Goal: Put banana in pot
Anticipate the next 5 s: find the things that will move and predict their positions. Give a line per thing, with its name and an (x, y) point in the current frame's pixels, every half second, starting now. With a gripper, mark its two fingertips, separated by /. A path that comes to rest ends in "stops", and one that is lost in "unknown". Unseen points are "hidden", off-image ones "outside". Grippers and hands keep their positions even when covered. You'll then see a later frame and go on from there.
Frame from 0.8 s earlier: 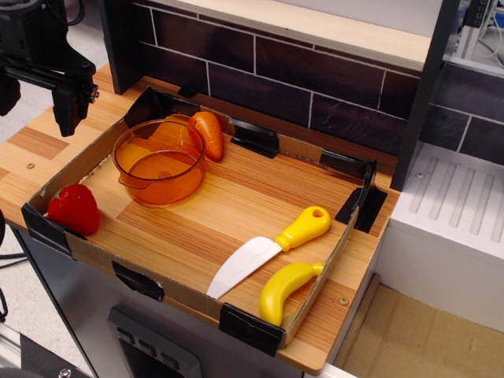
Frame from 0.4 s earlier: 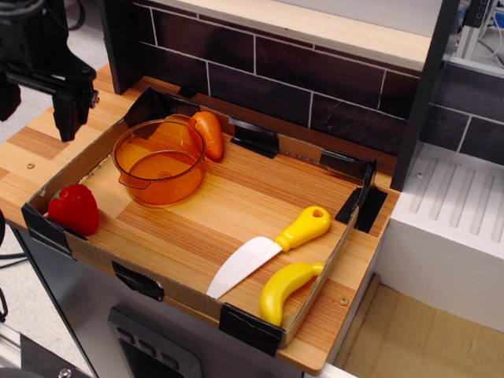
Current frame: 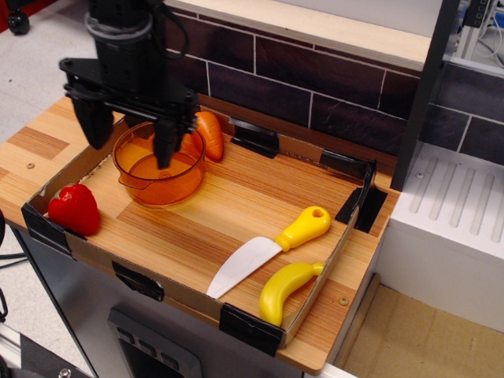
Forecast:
yellow toy banana: (286, 289) (286, 289) (286, 289) (286, 289) (286, 289) (281, 288) (276, 288) (254, 246) (178, 163) (131, 135) (144, 149)
black robot gripper: (98, 148)/(163, 168) (178, 186)/(246, 204) (225, 236)/(292, 262) (242, 263)/(308, 293) (238, 274)/(300, 303) (242, 286)/(293, 309) (246, 298)/(286, 314) (229, 257)/(266, 270) (156, 180)/(191, 186) (108, 152)/(143, 154) (118, 151)/(159, 154)

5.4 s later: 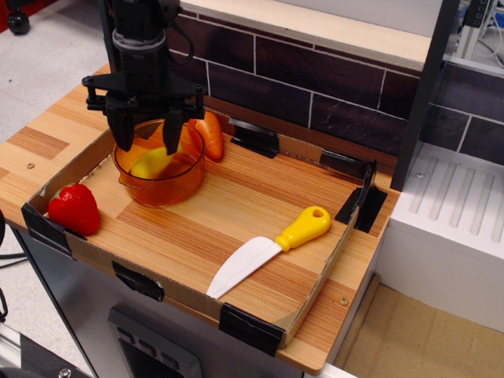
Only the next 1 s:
black robot gripper: (125, 150)/(171, 154) (122, 137)/(185, 143) (131, 98)/(198, 102)

